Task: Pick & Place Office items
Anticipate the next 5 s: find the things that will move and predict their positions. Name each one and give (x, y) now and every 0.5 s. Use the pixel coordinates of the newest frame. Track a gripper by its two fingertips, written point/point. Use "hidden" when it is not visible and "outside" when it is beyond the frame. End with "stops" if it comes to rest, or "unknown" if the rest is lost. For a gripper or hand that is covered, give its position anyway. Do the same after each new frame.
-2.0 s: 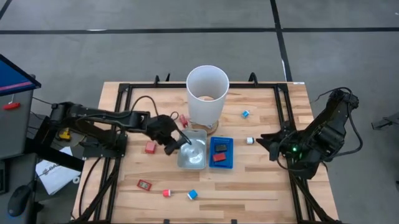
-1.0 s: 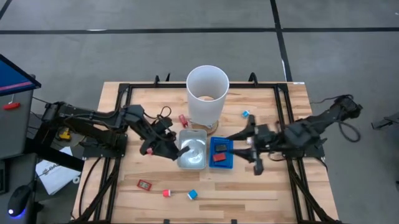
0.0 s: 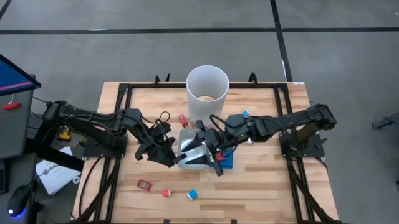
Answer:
small black digital timer: (180, 158) (180, 158) (180, 157) (179, 157) (182, 157) (200, 153) (218, 149) stops
robot's left gripper: (177, 163)/(172, 165) (177, 163)/(172, 165) (177, 163)/(172, 165) (177, 162)/(172, 165) (169, 166)/(162, 168) (164, 159)/(159, 164) (165, 152)/(163, 158) (167, 146)/(166, 153) (168, 143)/(168, 149) stops
robot's right gripper: (185, 163)/(182, 153) (182, 162)/(179, 152) (182, 161)/(179, 152) (181, 159)/(180, 154) (181, 162)/(180, 158) (202, 170)/(201, 167) (223, 167)/(224, 164) (224, 158)/(226, 156) (225, 151)/(227, 151) stops

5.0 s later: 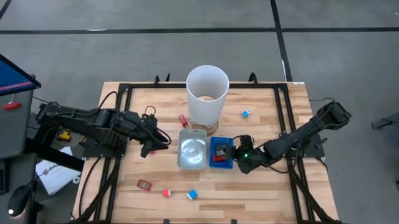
small red digital timer: (144, 185) (144, 185) (144, 185) (144, 185) (144, 185) (145, 185) (145, 184) (151, 181) (163, 171) (175, 162) (193, 155)
robot's left gripper: (169, 141)/(169, 147) (169, 138)/(170, 144) (164, 143)/(165, 149) (147, 164)/(145, 173) (146, 177)/(143, 190) (142, 177)/(139, 189) (142, 178)/(140, 189) (143, 183)/(141, 189) (154, 177)/(152, 183) (171, 160)/(169, 165) (191, 153)/(188, 159)
robot's right gripper: (225, 150)/(227, 150) (224, 148)/(227, 148) (222, 146)/(226, 147) (224, 143)/(226, 142) (222, 144)/(225, 143) (222, 143)/(225, 143) (222, 143)/(225, 143) (222, 142)/(224, 142) (221, 135)/(223, 127) (217, 141)/(218, 131) (213, 145)/(213, 135)

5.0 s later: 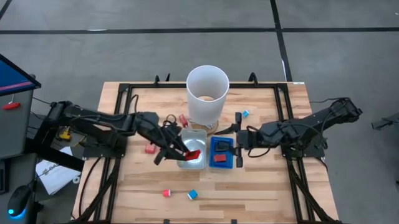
small red digital timer: (193, 155) (206, 152) (207, 149) (207, 149) (206, 150) (211, 156) (215, 161) (221, 158) (223, 151) (218, 151) hidden
robot's left gripper: (191, 153)/(188, 159) (203, 150)/(201, 156) (204, 148)/(202, 153) (204, 148)/(201, 153) (204, 149)/(201, 154) (204, 147)/(201, 153) (182, 139)/(180, 146) (167, 133)/(167, 140) (170, 137)/(170, 144) stops
robot's right gripper: (213, 145)/(213, 135) (215, 157)/(213, 144) (214, 156)/(213, 143) (209, 153)/(208, 140) (206, 154)/(204, 146) (206, 155)/(206, 151) (217, 165)/(216, 161) (223, 158)/(223, 156) (225, 150)/(227, 148) stops

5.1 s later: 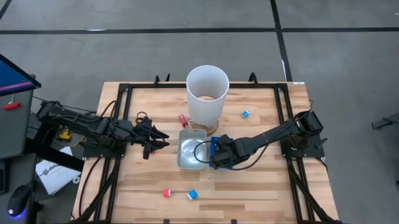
red wall charger: (150, 147) (150, 147) (150, 147) (150, 147) hidden (150, 147) hidden hidden hidden (179, 147) (189, 144)
robot's left gripper: (169, 137)/(170, 143) (169, 137)/(170, 143) (168, 138)/(168, 145) (151, 141)/(155, 146) (143, 152)/(154, 153) (145, 146)/(158, 150) (146, 148)/(157, 151) (151, 148)/(160, 150) (157, 148)/(161, 150) (170, 150)/(171, 152) (188, 149)/(190, 151)
robot's right gripper: (224, 152)/(226, 151) (218, 153)/(227, 148) (219, 148)/(228, 143) (231, 150)/(241, 145) (231, 151)/(241, 146) (234, 149)/(244, 144) (237, 145)/(247, 140) stops

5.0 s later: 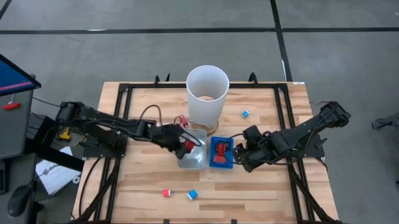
red wall charger: (189, 144) (188, 143) (194, 150) (198, 156) stops
red wall charger: (183, 121) (183, 121) (183, 121) (183, 121) (183, 121) (183, 121) (183, 121) (183, 121) (183, 121) (179, 119) (172, 119)
robot's left gripper: (188, 149)/(190, 151) (187, 146)/(190, 149) (186, 140)/(192, 145) (166, 117)/(171, 118) (171, 111)/(175, 109) (179, 111)/(182, 107) (178, 117)/(183, 108) (180, 123)/(187, 115) (178, 126)/(186, 118) (180, 124)/(183, 121) (168, 115)/(171, 114)
robot's right gripper: (237, 145)/(247, 141) (238, 147)/(247, 142) (238, 146)/(247, 142) (238, 146)/(248, 141) (238, 145)/(248, 141) (239, 146)/(249, 142) (241, 147)/(252, 144) (244, 145)/(254, 143) stops

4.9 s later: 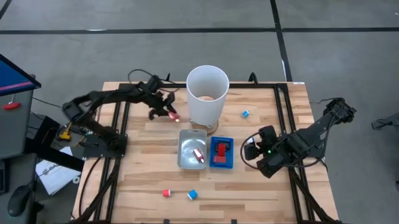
red wall charger: (174, 116) (165, 128) (174, 141) (187, 147) stops
robot's left gripper: (173, 116)/(176, 113) (158, 120)/(161, 120) (174, 143)/(176, 146) (189, 143)/(191, 147) (191, 139)/(193, 143) (192, 140)/(194, 144) (192, 140)/(195, 146) (186, 134)/(189, 142) (161, 152)/(161, 160) (161, 185)/(157, 198) (167, 187)/(165, 200)
robot's right gripper: (246, 146)/(256, 144) (245, 141)/(255, 139) (243, 141)/(253, 140) (241, 143)/(251, 142) (241, 141)/(250, 139) (241, 140)/(250, 138) (240, 140)/(250, 138) (240, 140)/(250, 138) (240, 139)/(249, 137) (240, 140)/(249, 138) (240, 143)/(250, 141)

